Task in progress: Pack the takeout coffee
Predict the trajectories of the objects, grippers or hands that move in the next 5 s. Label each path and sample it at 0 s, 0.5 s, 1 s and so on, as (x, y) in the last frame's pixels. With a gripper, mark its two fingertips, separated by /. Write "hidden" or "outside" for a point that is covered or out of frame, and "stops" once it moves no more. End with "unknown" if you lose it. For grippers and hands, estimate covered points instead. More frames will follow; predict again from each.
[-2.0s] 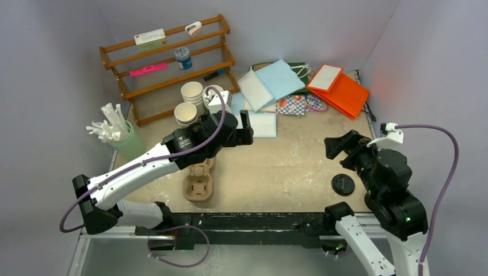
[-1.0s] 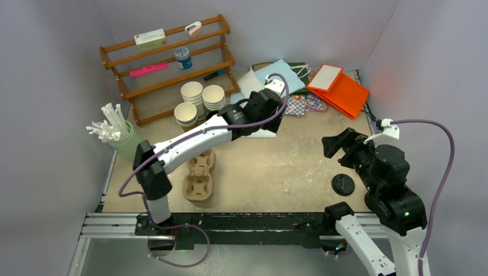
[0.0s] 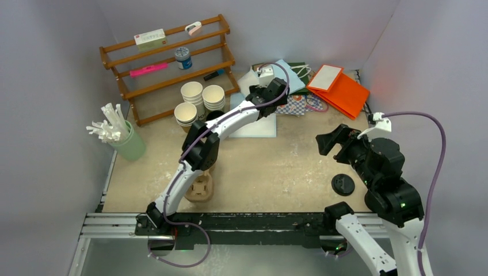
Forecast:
light blue paper bag: (271, 84) (271, 84) (270, 83) (270, 79) (274, 90) (277, 101) (279, 110) (280, 115) (286, 107) (285, 127) (284, 130)
robot's left gripper: (260, 101)/(280, 97) (260, 101)/(278, 99) (261, 95)/(261, 95) (261, 83)/(262, 83) (260, 93)/(261, 93) (265, 101)/(266, 101) (268, 103)/(268, 103) (270, 111)/(271, 110) (253, 135)/(254, 134) (237, 131)/(256, 130) (269, 109)/(279, 105)
robot's right gripper: (318, 135)/(340, 140) (315, 136)/(337, 139) (313, 136)/(335, 139) (306, 135)/(328, 138) (288, 115)/(305, 126) (293, 100)/(301, 119) (299, 111)/(305, 130) (303, 113)/(303, 113) (298, 99)/(298, 99) (293, 128)/(294, 128) (290, 132)/(291, 132)

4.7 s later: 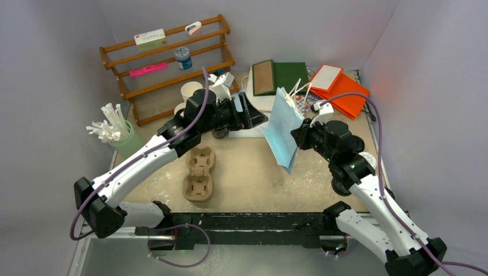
light blue paper bag: (284, 129) (284, 130) (284, 132) (284, 133) (283, 133) (284, 127) (278, 126) (265, 149) (280, 144) stops
robot's left gripper: (252, 119)/(266, 118) (277, 94)/(289, 89) (287, 89)/(294, 86) (286, 88)/(287, 88) (287, 93)/(288, 92) (272, 89)/(272, 89) (245, 98)/(246, 98) (283, 110)/(283, 110) (288, 103)/(289, 103) (292, 100)/(293, 100) (292, 99)/(293, 99)
robot's right gripper: (292, 131)/(293, 131) (290, 133)/(291, 133) (289, 134)/(290, 134) (281, 130)/(299, 125) (288, 110)/(298, 110) (311, 100)/(311, 100) (308, 108)/(315, 109) (288, 123)/(304, 122) (292, 120)/(314, 118) (298, 112)/(299, 112) (281, 123)/(286, 122)

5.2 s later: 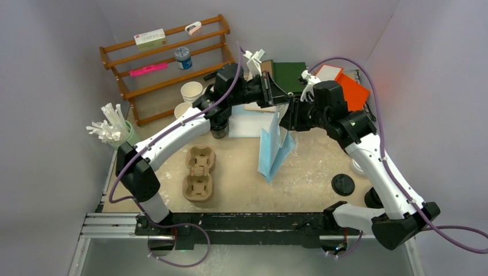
light blue paper bag: (275, 145) (279, 145) (282, 143) (283, 144) (285, 144) (286, 143) (287, 143) (287, 144) (286, 144) (284, 144) (271, 150)
robot's left gripper: (292, 99)/(293, 99) (292, 99)/(293, 99) (291, 99)/(291, 99) (290, 102)/(292, 102) (250, 95)/(261, 90) (255, 139)/(263, 136) (259, 154)/(266, 151) (263, 155)/(268, 153) (264, 158)/(268, 156) (266, 158)/(267, 158) (264, 162)/(265, 161)
robot's right gripper: (280, 122)/(286, 122) (280, 117)/(285, 118) (278, 115)/(283, 117) (279, 118)/(279, 118) (285, 117)/(285, 117) (287, 117)/(287, 117) (287, 119)/(287, 119) (287, 120)/(287, 120) (287, 120)/(287, 120) (292, 117)/(292, 117) (299, 110)/(299, 110)

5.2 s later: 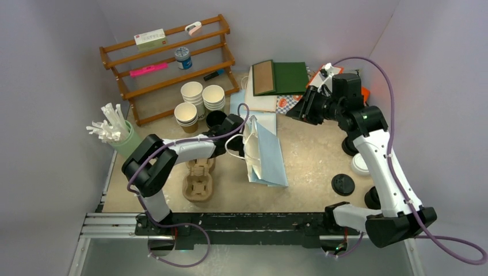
light blue paper bag: (265, 153) (266, 149) (266, 149) (267, 146) (273, 141) (276, 140) (277, 141) (284, 142) (287, 139) (282, 136) (283, 128)
robot's left gripper: (266, 159)/(266, 159) (267, 154)/(268, 154) (266, 155)/(267, 155) (265, 153)/(266, 153) (258, 152)/(259, 152) (250, 156)/(250, 156) (247, 157)/(248, 157) (244, 141)/(254, 139) (253, 110)/(269, 111) (267, 116)/(284, 118) (264, 105)/(265, 106)
robot's right gripper: (288, 113)/(293, 115) (269, 129)/(282, 129) (268, 139)/(279, 138) (265, 143)/(269, 143) (284, 127)/(284, 127) (303, 123)/(303, 123) (307, 133)/(307, 133) (303, 127)/(303, 127) (298, 123)/(298, 123) (297, 123)/(297, 123) (310, 125)/(310, 125)

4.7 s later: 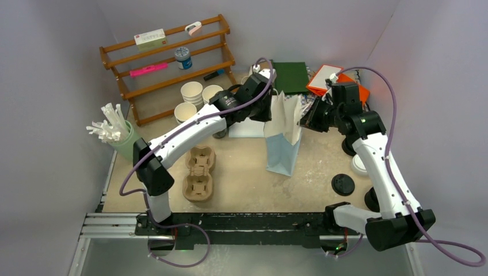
light blue paper bag: (283, 135) (282, 126) (276, 131) (270, 131) (267, 124) (272, 122) (272, 124) (279, 129) (281, 128) (277, 126) (281, 126)
robot's left gripper: (269, 115)/(270, 115) (266, 108)/(267, 108) (267, 110)/(268, 110) (262, 117)/(263, 117) (260, 106)/(261, 106) (265, 107)/(266, 107) (267, 112)/(268, 112) (269, 114)/(269, 114) (271, 113)/(272, 113) (268, 112)/(269, 112) (267, 109)/(269, 109)
robot's right gripper: (299, 122)/(299, 122) (309, 119)/(313, 120) (302, 94)/(303, 94) (267, 104)/(267, 104) (279, 117)/(279, 117) (285, 114)/(285, 114) (282, 116)/(282, 116) (281, 104)/(281, 104) (275, 104)/(275, 104) (285, 116)/(285, 116) (295, 125)/(295, 125)

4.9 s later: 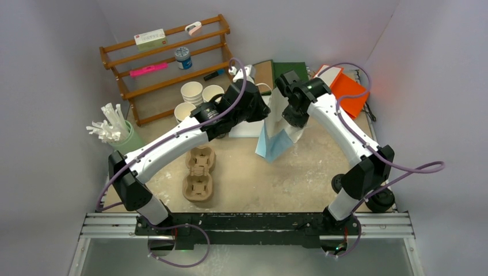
light blue paper bag: (281, 127) (286, 124) (290, 124) (290, 128) (290, 133) (290, 136) (288, 135) (287, 134) (287, 131) stops
robot's left gripper: (268, 109)/(269, 109) (267, 105)/(268, 105) (267, 99)/(268, 98) (271, 97)/(272, 97) (269, 96)/(271, 96) (275, 112)/(276, 112) (274, 113)/(275, 113) (270, 111)/(271, 111) (271, 112)/(272, 112) (273, 113)/(274, 113) (253, 114)/(271, 110)
robot's right gripper: (293, 123)/(293, 123) (305, 132)/(305, 132) (321, 124)/(321, 124) (324, 120)/(324, 120) (323, 123)/(323, 123) (290, 121)/(290, 121) (285, 131)/(285, 131) (283, 143)/(283, 143) (280, 149)/(280, 149) (287, 129)/(287, 129) (288, 135)/(288, 135)

